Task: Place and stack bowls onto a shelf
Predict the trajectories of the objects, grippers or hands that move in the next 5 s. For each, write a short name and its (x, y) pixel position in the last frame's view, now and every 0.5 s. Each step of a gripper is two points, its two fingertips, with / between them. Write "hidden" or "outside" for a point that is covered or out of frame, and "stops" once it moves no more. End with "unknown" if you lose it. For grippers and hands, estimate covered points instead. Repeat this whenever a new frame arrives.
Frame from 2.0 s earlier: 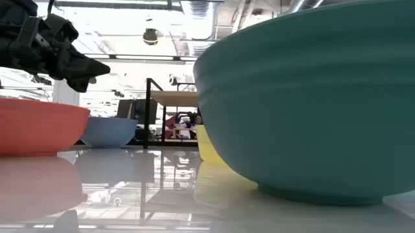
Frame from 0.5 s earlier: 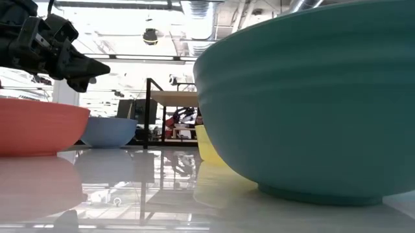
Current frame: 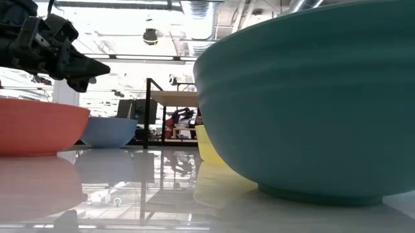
blue bowl: (108, 132) (108, 132) (108, 132) (108, 132) (108, 132) (108, 132) (110, 132) (111, 120) (109, 89) (153, 71) (181, 74)
robot's left gripper: (107, 70)/(107, 70) (113, 65)/(113, 65) (114, 77)/(114, 77) (114, 60)/(114, 60) (94, 76)/(103, 73) (79, 114)/(93, 114) (82, 130)/(90, 130) (87, 124)/(87, 124) (92, 82)/(92, 82) (145, 52)/(145, 52) (169, 76)/(169, 76)
robot's right gripper: (338, 65)/(336, 67) (334, 20)/(333, 22) (318, 86)/(318, 86) (312, 81)/(314, 84) (300, 81)/(308, 90) (297, 87)/(306, 98) (297, 87)/(306, 98) (299, 90)/(305, 98) (294, 79)/(298, 84) (289, 75)/(293, 79) (290, 77)/(294, 81)

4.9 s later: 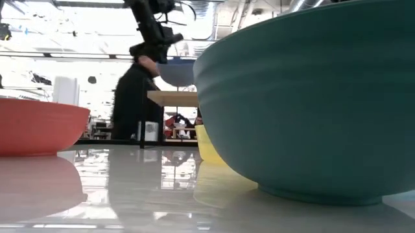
blue bowl: (180, 72) (187, 81) stops
coral red bowl: (31, 126) (31, 126) (31, 126) (31, 126) (31, 126) (31, 126) (31, 126) (31, 126) (45, 121) (91, 96) (132, 71)
robot's left gripper: (166, 70)/(166, 70) (175, 85)/(175, 85) (171, 81)/(178, 79) (144, 44)/(150, 42) (97, 70)/(99, 66) (79, 92)/(80, 89) (53, 87)/(58, 84) (39, 76)/(46, 70) (36, 78)/(43, 73) (79, 60)/(83, 50) (127, 49)/(128, 42)
robot's right gripper: (290, 76)/(294, 80) (292, 80)/(297, 84) (292, 80)/(297, 84) (283, 66)/(287, 71) (239, 50)/(243, 54) (173, 52)/(185, 63) (111, 68)/(127, 84) (77, 111)/(97, 123) (93, 130)/(101, 134) (132, 96)/(133, 96) (168, 61)/(169, 61)

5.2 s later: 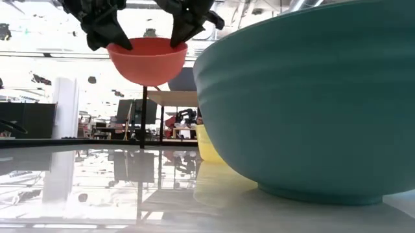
coral red bowl: (147, 61) (152, 44) (166, 38) (179, 56) (188, 72) (189, 73) (189, 73) hidden hidden hidden (193, 73)
robot's left gripper: (131, 55)/(132, 50) (143, 40)/(143, 40) (160, 32)/(160, 32) (183, 54)/(183, 54) (185, 66)/(185, 66) (181, 68)/(185, 64) (183, 66)/(187, 63) (183, 67)/(187, 65) (181, 39)/(185, 36) (151, 28)/(155, 25) (138, 47)/(142, 44)
robot's right gripper: (173, 51)/(174, 51) (167, 31)/(176, 34) outside/(216, 8) (223, 15)/(237, 21) (229, 17)/(242, 23) (240, 6)/(252, 13) (237, 0)/(249, 9) outside/(251, 7) (208, 34)/(218, 42) (214, 60)/(218, 66) (212, 55)/(215, 61)

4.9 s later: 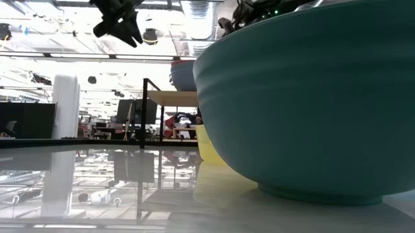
white bowl: hidden hidden hidden hidden hidden hidden hidden hidden hidden (51, 53) (158, 11)
robot's left gripper: (138, 46)/(142, 43) (141, 45)/(145, 41) (98, 52)/(101, 47) (40, 71)/(40, 64) outside outside outside outside outside (65, 63)/(65, 63) (153, 23)/(153, 23)
robot's right gripper: (213, 64)/(216, 69) (202, 61)/(205, 67) (208, 28)/(210, 35) (208, 3)/(209, 13) outside/(196, 4) outside outside outside/(243, 5) outside outside outside

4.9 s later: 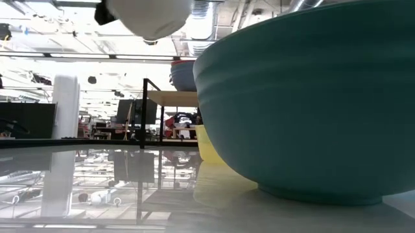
blue bowl: (193, 76) (193, 76) (193, 76) (192, 76) (187, 77) stops
coral red bowl: (193, 73) (193, 73) (193, 73) (192, 73) (187, 72) stops
white bowl: (149, 11) (194, 13) (198, 53) (192, 59) (187, 65) (184, 68) stops
robot's left gripper: (145, 23)/(145, 23) (180, 20)/(180, 20) (184, 50)/(184, 50) (181, 59)/(181, 59) (174, 64)/(177, 62) (173, 59)/(178, 56) (183, 62)/(187, 60) (183, 51)/(187, 48) (169, 37)/(171, 35) (151, 23)/(152, 20) (159, 27)/(161, 23)
robot's right gripper: outside (302, 9)/(305, 15) (313, 13)/(317, 20) (299, 15)/(304, 22) (292, 15)/(298, 23) (284, 10)/(290, 18) (281, 10)/(287, 18) (281, 16)/(288, 23) (294, 55)/(299, 59) (290, 62)/(295, 68) (305, 60)/(313, 67)

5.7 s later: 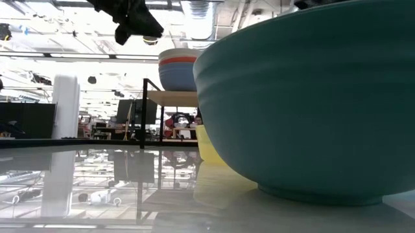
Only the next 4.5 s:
teal bowl: (324, 102) (324, 102) (324, 102) (324, 102) (325, 102) (364, 87) (364, 87) (364, 87) (366, 88) (372, 93)
robot's left gripper: (162, 35)/(164, 32) (182, 71)/(184, 70) (181, 79)/(184, 77) (174, 61)/(177, 57) (149, 45)/(150, 39) (121, 26)/(120, 18) (109, 20)/(108, 11) (110, 20)/(109, 12) (102, 17)/(100, 1) (108, 22)/outside
robot's right gripper: (310, 73)/(321, 81) (325, 67)/(335, 76) (311, 62)/(321, 72) (263, 73)/(271, 85) (261, 109)/(272, 123) (305, 117)/(317, 132) (329, 89)/(337, 112) (346, 97)/(349, 121) (360, 95)/(363, 120) (346, 104)/(352, 129)

